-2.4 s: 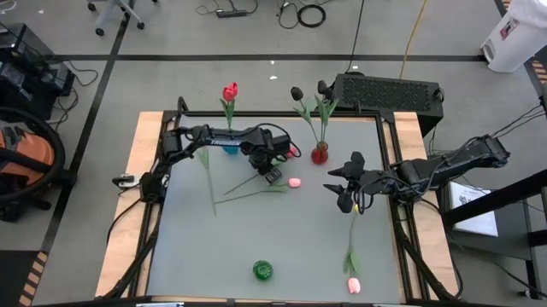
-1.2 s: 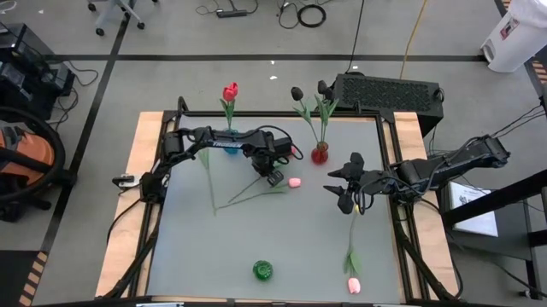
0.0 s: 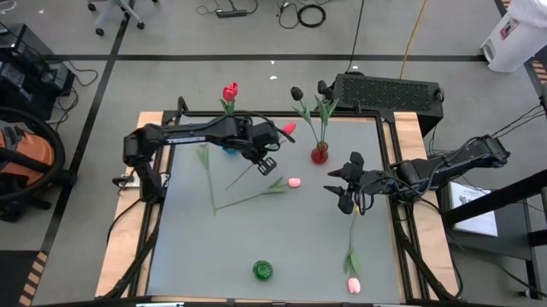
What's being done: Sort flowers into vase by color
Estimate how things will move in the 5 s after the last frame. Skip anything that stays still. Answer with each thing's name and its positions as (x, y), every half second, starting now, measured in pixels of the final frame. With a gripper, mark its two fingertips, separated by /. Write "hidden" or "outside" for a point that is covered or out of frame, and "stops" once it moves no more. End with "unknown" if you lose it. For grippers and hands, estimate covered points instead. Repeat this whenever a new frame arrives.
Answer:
red tulip: (262, 155) (252, 142) (217, 122) (154, 118) (125, 126) (149, 135) (181, 131) (191, 122) (198, 113) (203, 104) (207, 100)
robot's left gripper: (261, 156)/(261, 156) (250, 145)/(250, 145) (216, 132)/(216, 132) (163, 130)/(163, 130) (137, 137)/(137, 137) (164, 145)/(164, 145) (190, 136)/(190, 136) (197, 125)/(197, 125) (204, 114)/(204, 114) (210, 107)/(211, 107) (216, 105)/(216, 105)

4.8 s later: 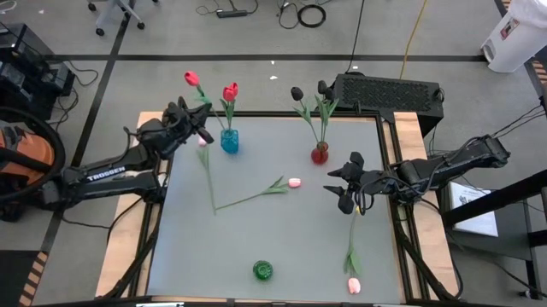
red tulip: (205, 99) (210, 101) (215, 105) (221, 112) (219, 118) (215, 125) (212, 125) stops
robot's left gripper: (212, 104)/(212, 104) (217, 105)/(217, 105) (219, 106)/(220, 107) (224, 113)/(225, 115) (216, 110)/(222, 118) (213, 117)/(219, 124) (211, 124)/(218, 131) (207, 129)/(213, 135) (193, 131)/(200, 136) (178, 165)/(185, 168) (178, 171)/(186, 173)

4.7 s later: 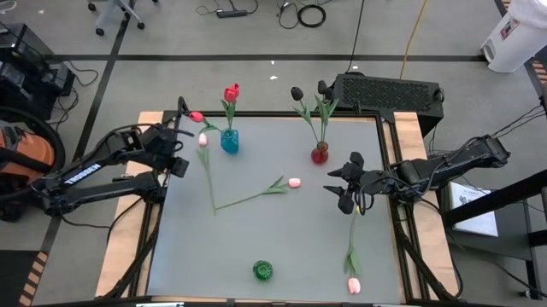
robot's left gripper: (178, 166)/(185, 169) (178, 164)/(187, 165) (184, 165)/(193, 162) (181, 164)/(191, 163) (183, 176)/(193, 176) (186, 177)/(195, 175) (201, 179)/(209, 176) (203, 189)/(212, 187) (205, 193)/(214, 192) (208, 196)/(217, 195) (208, 196)/(214, 196)

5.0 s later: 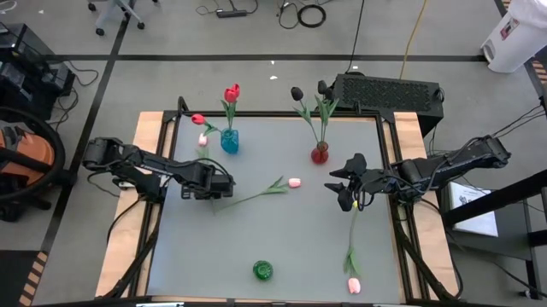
pink tulip: (207, 169) (213, 168) (201, 162) (190, 152) (186, 129) (181, 105) (176, 89) (183, 90) (186, 100) (207, 129) (258, 181)
robot's left gripper: (208, 196)/(214, 196) (211, 196)/(211, 196) (201, 193)/(201, 193) (189, 182)/(189, 182) (179, 160)/(179, 160) (176, 141)/(176, 141) (166, 134)/(166, 134) (176, 141)/(176, 141) (186, 152)/(186, 152) (207, 179)/(207, 179) (248, 213)/(248, 213)

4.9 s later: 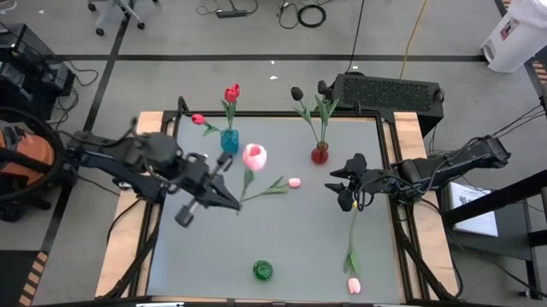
pink tulip: (248, 176) (299, 202) (292, 206) (288, 214) (275, 232) (272, 247) (275, 252) (277, 257) stops
robot's left gripper: (240, 208)/(240, 208) (273, 224)/(273, 224) (278, 226)/(278, 226) (269, 240)/(269, 240) (264, 248)/(264, 248) (265, 264)/(265, 264) (264, 271)/(264, 271) stops

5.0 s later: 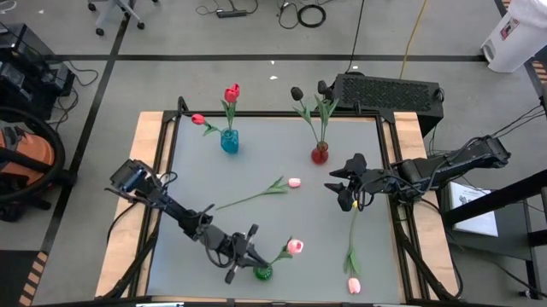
robot's left gripper: (268, 269)/(268, 270) (265, 272)/(265, 273) (265, 272)/(265, 273) (265, 272)/(265, 273) (266, 271)/(265, 273) (267, 269)/(264, 276) (268, 264)/(265, 273) (268, 258)/(265, 267) (262, 244)/(260, 253) (248, 225)/(247, 234) (240, 203)/(239, 212)

